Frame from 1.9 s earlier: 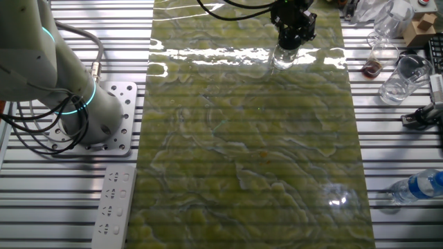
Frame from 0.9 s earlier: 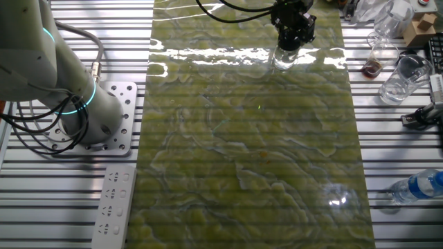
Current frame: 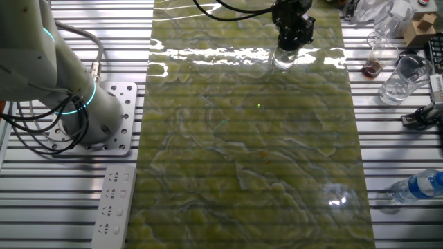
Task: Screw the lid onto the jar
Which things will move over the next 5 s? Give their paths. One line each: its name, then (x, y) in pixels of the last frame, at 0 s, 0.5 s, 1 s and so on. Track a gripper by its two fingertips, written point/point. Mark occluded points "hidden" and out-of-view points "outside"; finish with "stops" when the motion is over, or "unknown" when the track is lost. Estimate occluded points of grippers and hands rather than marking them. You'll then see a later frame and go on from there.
gripper: (283, 34)/(300, 46) (284, 34)/(299, 46) (286, 32)/(298, 47) (288, 32)/(297, 48) (288, 31)/(296, 48) (287, 29)/(297, 51) (285, 25)/(300, 50) (282, 26)/(302, 49) stops

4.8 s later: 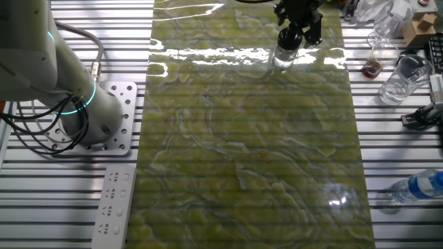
gripper: (281, 27)/(306, 48) (281, 28)/(306, 49) (281, 28)/(306, 49) (282, 31)/(303, 48) (285, 34)/(300, 48) (286, 34)/(299, 48) (286, 33)/(298, 49) (289, 32)/(296, 49) (291, 32)/(294, 50) (293, 32)/(292, 50) (295, 32)/(291, 50)

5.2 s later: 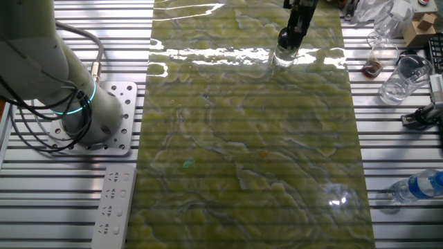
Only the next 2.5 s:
gripper: (295, 32)/(291, 50) (294, 32)/(292, 50) (294, 23)/(293, 51) (291, 20)/(298, 49) (288, 19)/(302, 47) (290, 16)/(307, 42)

